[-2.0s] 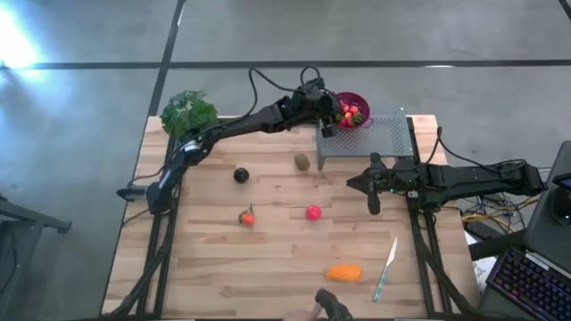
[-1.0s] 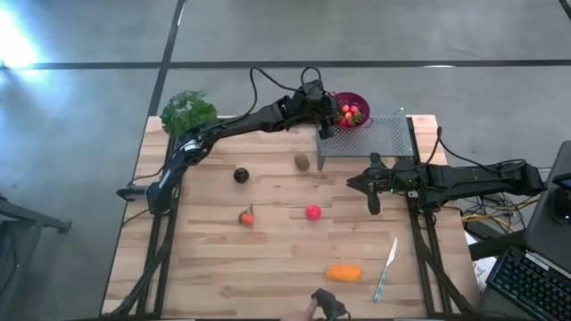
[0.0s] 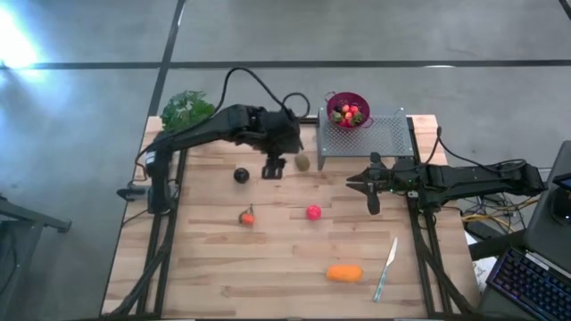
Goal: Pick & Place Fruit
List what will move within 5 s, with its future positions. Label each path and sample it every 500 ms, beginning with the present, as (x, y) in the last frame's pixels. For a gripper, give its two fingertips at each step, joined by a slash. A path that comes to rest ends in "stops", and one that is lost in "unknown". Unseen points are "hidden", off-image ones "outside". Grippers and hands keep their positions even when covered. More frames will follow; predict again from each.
tangerine with leaves: (247, 218) (247, 218) (247, 218) (247, 218) hidden hidden hidden hidden (301, 208) (319, 198) (329, 196)
robot's left gripper: (286, 144)/(286, 159) (263, 169)/(262, 184) (250, 197)/(250, 212) (245, 215)/(244, 229) (250, 214)/(249, 226) (248, 214)/(247, 226) (248, 214)/(247, 223) (277, 212)/(275, 221) (307, 202)/(304, 208) (320, 191)/(319, 197) (337, 192)/(334, 197)

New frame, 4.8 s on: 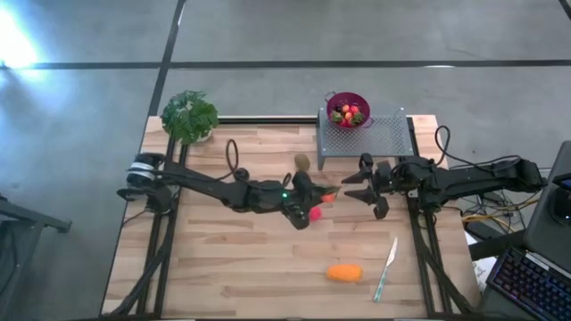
tangerine with leaves: (328, 196) (330, 196) (332, 196) (333, 196) (332, 183) (339, 150) (344, 122) (345, 107) stops
robot's left gripper: (331, 190)/(329, 196) (336, 188)/(334, 194) (336, 188)/(334, 194) (336, 187)/(334, 196) (331, 188)/(328, 203) (322, 190)/(321, 209) (322, 196)/(321, 215) (322, 196)/(321, 216) (322, 196)/(321, 216) (322, 196)/(321, 216) (318, 198)/(316, 217)
robot's right gripper: (344, 192)/(342, 182) (344, 189)/(342, 184) (343, 187)/(343, 186) (343, 187)/(343, 186) (342, 183)/(342, 183) (346, 147)/(346, 147) (351, 115)/(351, 115) (345, 101)/(345, 101) (347, 99)/(347, 99) (347, 100)/(348, 99) (351, 101)/(357, 94)

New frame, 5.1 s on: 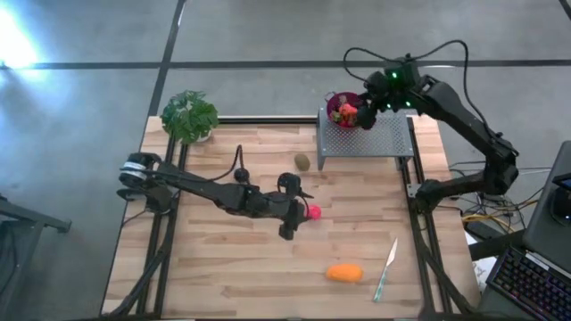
dark plum: (241, 176) hidden (241, 176) (241, 176) (241, 176) (242, 176) (243, 176) (265, 179) (283, 177) (297, 178) (310, 181)
robot's left gripper: (313, 196)/(312, 215) (275, 176)/(274, 195) (252, 165)/(255, 182) (239, 163)/(245, 177) (240, 166)/(246, 180) (241, 168)/(247, 181) (242, 169)/(248, 181) (264, 173)/(268, 184) (284, 171)/(285, 178) (308, 174)/(307, 183) (321, 177)/(318, 187)
robot's right gripper: (352, 105)/(357, 98) (354, 146)/(358, 134) (348, 168)/(353, 150) (342, 172)/(348, 153) (341, 170)/(346, 152) (341, 171)/(347, 151) (341, 170)/(346, 152) (337, 183)/(337, 165) (327, 192)/(333, 169) (311, 195)/(317, 172) (310, 193)/(316, 171)

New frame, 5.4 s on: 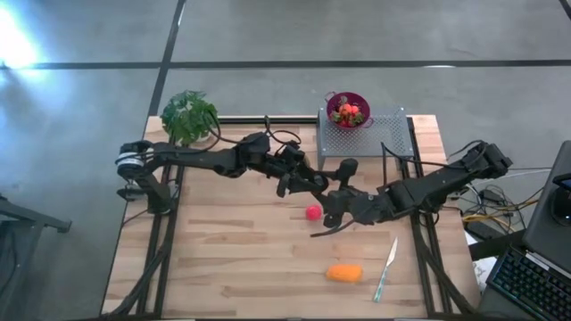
dark plum: (320, 183) (322, 179) (323, 176) (325, 172) (342, 135) (352, 115) (355, 111) (357, 112) (359, 115) stops
robot's left gripper: (323, 178)/(320, 187) (323, 178)/(319, 188) (323, 179)/(317, 194) (313, 171)/(309, 189) (309, 164)/(307, 184) (307, 166)/(306, 186) (307, 166)/(306, 186) (307, 166)/(306, 186) (307, 166)/(306, 186) (307, 166)/(305, 187) (297, 150)/(299, 174)
robot's right gripper: (312, 190)/(317, 172) (312, 190)/(317, 172) (312, 188)/(318, 170) (318, 177)/(325, 161) (333, 141)/(342, 125) (345, 119)/(354, 105) (345, 116)/(354, 103) (349, 116)/(359, 104) (352, 114)/(364, 101) (351, 108)/(364, 92) (353, 116)/(360, 103)

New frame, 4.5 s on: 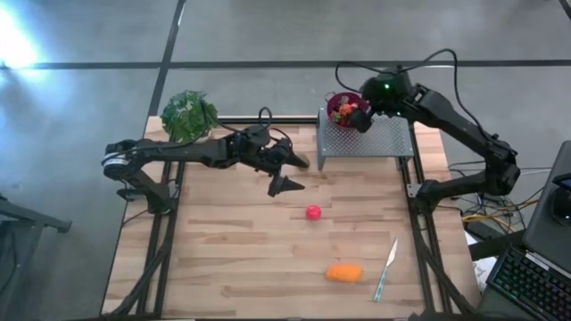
robot's left gripper: (307, 166)/(305, 187) (297, 150)/(299, 174) (295, 147)/(294, 169) (302, 148)/(297, 168) (303, 154)/(296, 173) (307, 157)/(300, 176) (304, 161)/(301, 176) (287, 165)/(287, 177) (276, 159)/(276, 170) (266, 160)/(266, 172) (273, 157)/(274, 169)
robot's right gripper: (351, 108)/(364, 92) (353, 116)/(360, 103) (361, 128)/(365, 120) (364, 128)/(366, 123) (364, 126)/(365, 124) (361, 127)/(362, 125) (353, 131)/(354, 126) (340, 139)/(342, 131) (326, 152)/(329, 143) (323, 159)/(325, 147) (299, 136)/(305, 121)

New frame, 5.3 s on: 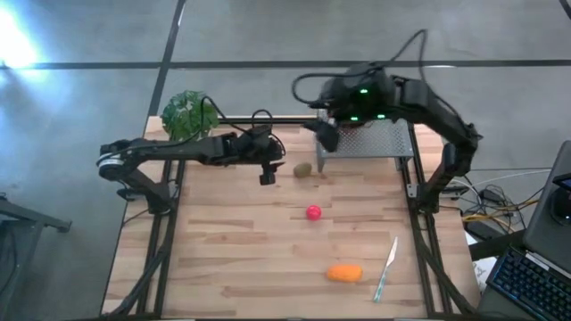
brown kiwi: (302, 170) (302, 170) (302, 170) (302, 170) (302, 170) (302, 170) (302, 169) (303, 158) (310, 127) (325, 102) (338, 94)
robot's left gripper: (283, 149)/(284, 162) (288, 144)/(291, 164) (291, 148)/(293, 168) (294, 153)/(296, 171) (300, 157)/(304, 174) (301, 163)/(305, 179) (301, 164)/(304, 177) (300, 152)/(304, 165) (307, 120)/(312, 135) (323, 95)/(330, 109) (334, 88)/(342, 100)
robot's right gripper: (304, 125)/(310, 108) (369, 108)/(378, 85) (412, 102)/(419, 78) (413, 107)/(421, 82) (413, 111)/(421, 86) (413, 113)/(422, 87) (413, 112)/(421, 88) (414, 110)/(421, 91) stops

